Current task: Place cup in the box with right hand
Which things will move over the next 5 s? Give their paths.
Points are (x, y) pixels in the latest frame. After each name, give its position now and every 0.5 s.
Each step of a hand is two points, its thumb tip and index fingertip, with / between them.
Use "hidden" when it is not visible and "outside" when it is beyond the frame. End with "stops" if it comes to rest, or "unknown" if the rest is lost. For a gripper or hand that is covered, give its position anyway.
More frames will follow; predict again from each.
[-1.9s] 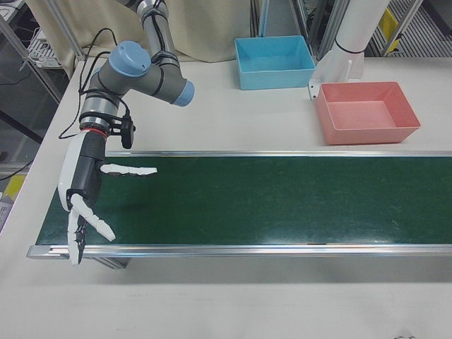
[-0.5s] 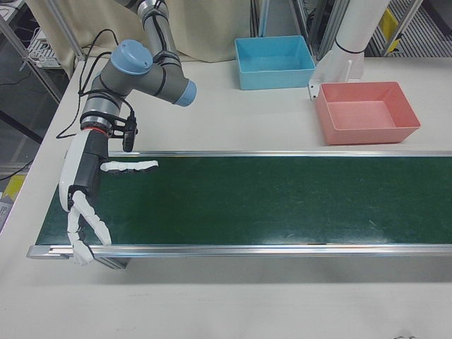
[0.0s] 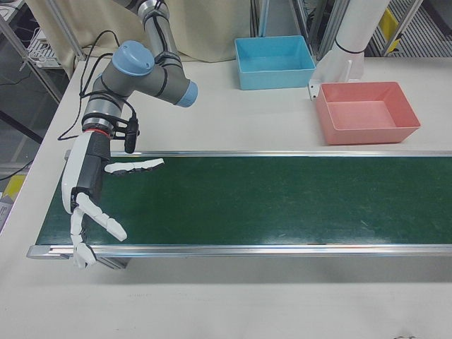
five-fingered robot hand: (163, 161)/(124, 238) (156, 173)/(134, 224) (149, 184)/(143, 211) (143, 196)/(153, 198) (147, 203)/(152, 198) (152, 209)/(152, 198) (147, 202)/(152, 197) (143, 196)/(153, 197) stops

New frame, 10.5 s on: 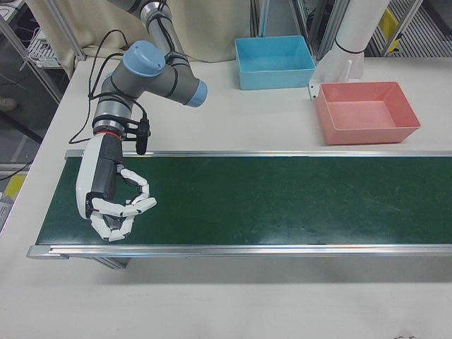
five-fingered robot hand: (145, 197)/(155, 200) (146, 196)/(156, 199) (146, 196)/(156, 199) (146, 196)/(156, 199) (146, 196)/(157, 199) (147, 196)/(157, 199) (147, 196)/(157, 198) (147, 196)/(157, 198) (155, 198)/(163, 199) (165, 201)/(169, 200) (178, 202)/(178, 202)

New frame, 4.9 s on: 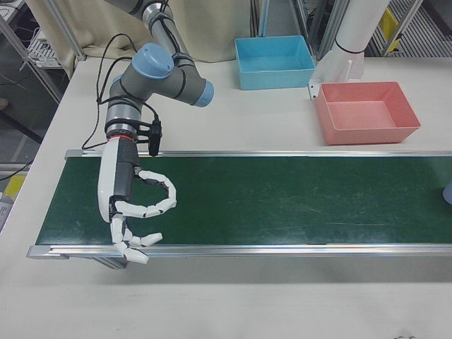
blue plastic cup: (451, 186) (450, 185) (449, 185) (443, 185) (435, 185) (426, 185) (418, 184) (409, 184) (400, 184) (391, 184) (382, 184)
five-fingered robot hand: (174, 204)/(174, 201) (207, 184)/(206, 210) (241, 165)/(239, 218) (267, 157)/(266, 225) (286, 160)/(288, 229) (291, 162)/(298, 228) (297, 164)/(309, 227) (306, 157)/(319, 220) (315, 152)/(328, 215) (325, 154)/(339, 213) (334, 156)/(349, 211)

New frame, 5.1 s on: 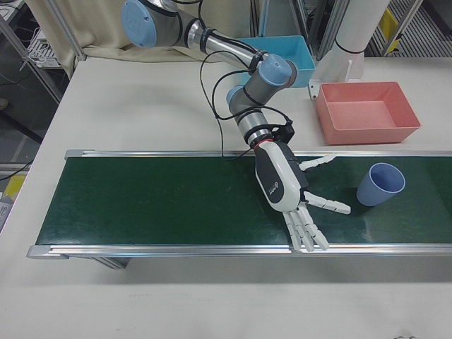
blue plastic cup: (381, 184) (372, 184) (363, 184) (354, 184) (345, 183) (337, 182) (346, 168) (356, 152) (379, 111) (379, 90) (375, 89)
five-fingered robot hand: (335, 156)/(350, 210) (340, 156)/(357, 209) (343, 158)/(359, 209) (344, 157)/(359, 209) (343, 157)/(359, 210) (344, 158)/(361, 210) (352, 152)/(373, 188) (361, 143)/(387, 164) (385, 103)/(414, 118) (384, 84)/(406, 96) (379, 84)/(400, 93)

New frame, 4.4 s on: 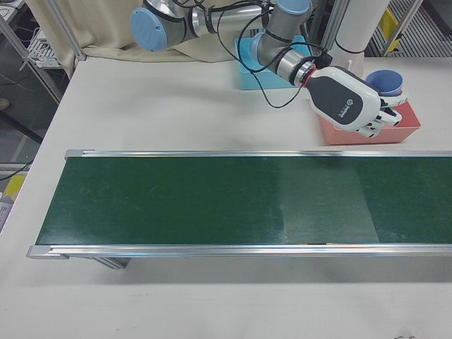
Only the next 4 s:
blue plastic cup: (379, 90) (375, 89) (372, 91) (370, 94) (372, 104) (377, 120) (379, 127) stops
five-fingered robot hand: (384, 84)/(407, 97) (380, 84)/(401, 93) (375, 84)/(395, 94) (370, 83)/(389, 99) (373, 84)/(393, 99) (383, 84)/(406, 93) (361, 96)/(379, 113) (315, 117)/(323, 152) (273, 136)/(271, 187)

